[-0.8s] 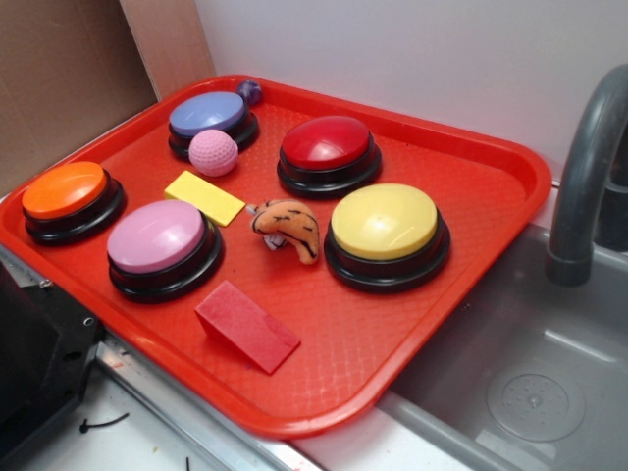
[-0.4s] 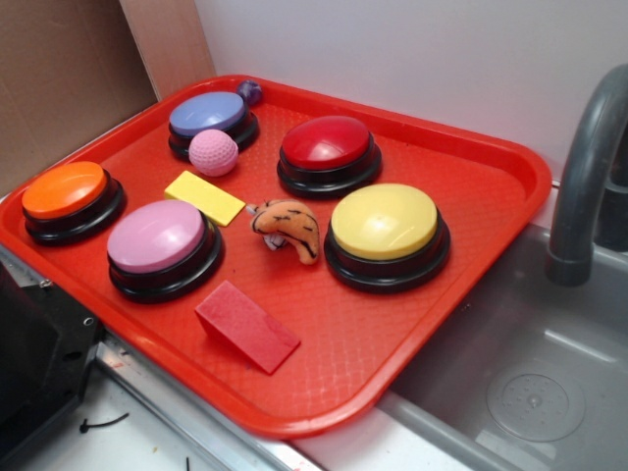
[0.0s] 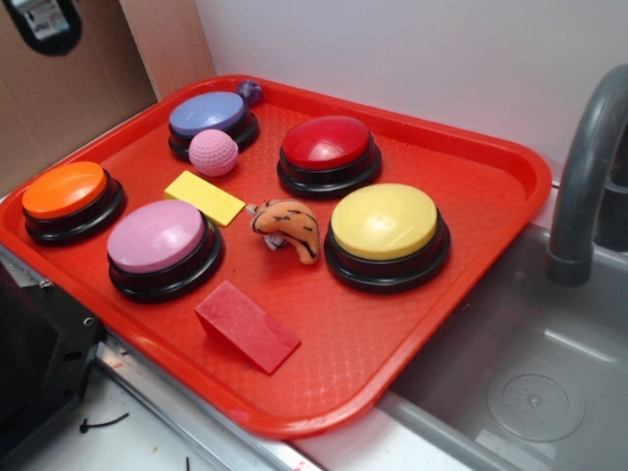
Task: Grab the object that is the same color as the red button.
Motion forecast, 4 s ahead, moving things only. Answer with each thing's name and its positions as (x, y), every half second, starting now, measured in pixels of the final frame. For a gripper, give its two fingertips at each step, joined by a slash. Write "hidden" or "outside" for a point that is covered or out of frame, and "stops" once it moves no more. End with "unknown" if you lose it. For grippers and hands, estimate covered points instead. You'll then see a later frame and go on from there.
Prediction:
red wedge block: (245, 327) (245, 327) (245, 327) (247, 327) (255, 326) (258, 328) (259, 331) (275, 322) (288, 311)
orange plush tiger: (286, 229) (286, 229) (286, 229) (292, 230) (298, 232) (299, 235) (297, 238) (312, 235) (322, 228)
yellow button with black base: (387, 237) (387, 237) (387, 237) (388, 237) (392, 235) (394, 234) (394, 234) (409, 228) (421, 224)
robot's right gripper: (63, 2)/(70, 24) (175, 82)/(122, 124) (210, 177)/(133, 228) (252, 250)/(183, 306) (265, 280)/(199, 333) (268, 293)/(197, 347) (268, 305)/(193, 361) (303, 310)/(238, 367) (304, 314)/(256, 358)

